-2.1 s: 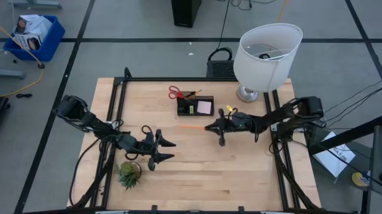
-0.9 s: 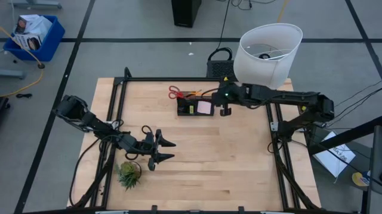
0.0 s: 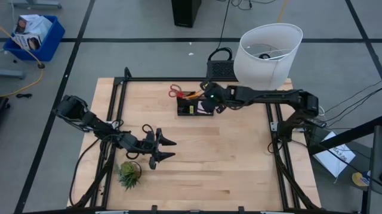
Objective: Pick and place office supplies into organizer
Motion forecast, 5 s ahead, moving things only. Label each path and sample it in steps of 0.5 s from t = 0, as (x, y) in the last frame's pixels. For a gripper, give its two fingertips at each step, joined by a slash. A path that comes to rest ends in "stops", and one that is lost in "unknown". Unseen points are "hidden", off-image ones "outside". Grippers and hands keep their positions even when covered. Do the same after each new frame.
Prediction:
orange pencil: (196, 96) (193, 103) (208, 109) (210, 118) (210, 117) (209, 115) (209, 116) (208, 117) (206, 118) stops
robot's right gripper: (204, 94)/(204, 94) (198, 94)/(198, 94) (203, 95)/(203, 93) (213, 122)/(215, 116) (206, 123)/(208, 119) (212, 120)/(215, 118) (206, 123)/(211, 119) (205, 122)/(210, 118) (206, 120)/(208, 119) (206, 119)/(206, 119) (203, 122)/(205, 120)

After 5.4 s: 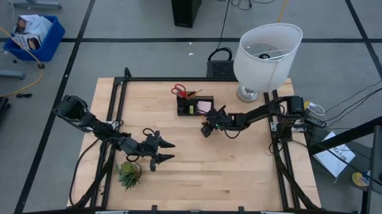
orange pencil: (206, 120) (204, 119) (201, 119) (196, 117) (196, 111) (199, 100) (195, 94) (189, 95) (187, 97) stops
black desk organizer: (195, 105) (190, 107) stops
red scissors: (180, 92) (174, 97) (171, 99) stops
robot's right gripper: (202, 123)/(206, 119) (206, 124)/(207, 122) (205, 125)/(205, 124) (202, 119)/(203, 118) (201, 107)/(201, 106) (198, 98)/(198, 97) (194, 92)/(194, 92) (190, 94)/(189, 94) (185, 98)/(183, 98) (185, 99)/(179, 97) (192, 91)/(187, 86)

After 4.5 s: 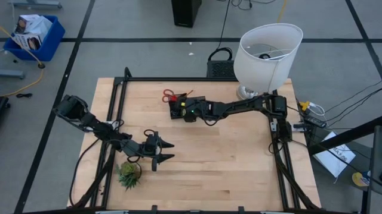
robot's left gripper: (175, 146)/(175, 156) (174, 147)/(174, 157) (175, 146)/(175, 155) (176, 141)/(176, 150) (161, 140)/(158, 150) (156, 132)/(153, 142) (151, 124)/(150, 133) stops
robot's right gripper: (185, 99)/(179, 97) (192, 91)/(187, 86) (197, 115)/(197, 106) (218, 144)/(216, 133) (237, 152)/(233, 140) (246, 148)/(242, 137) (246, 143)/(243, 132) (242, 145)/(240, 133) stops

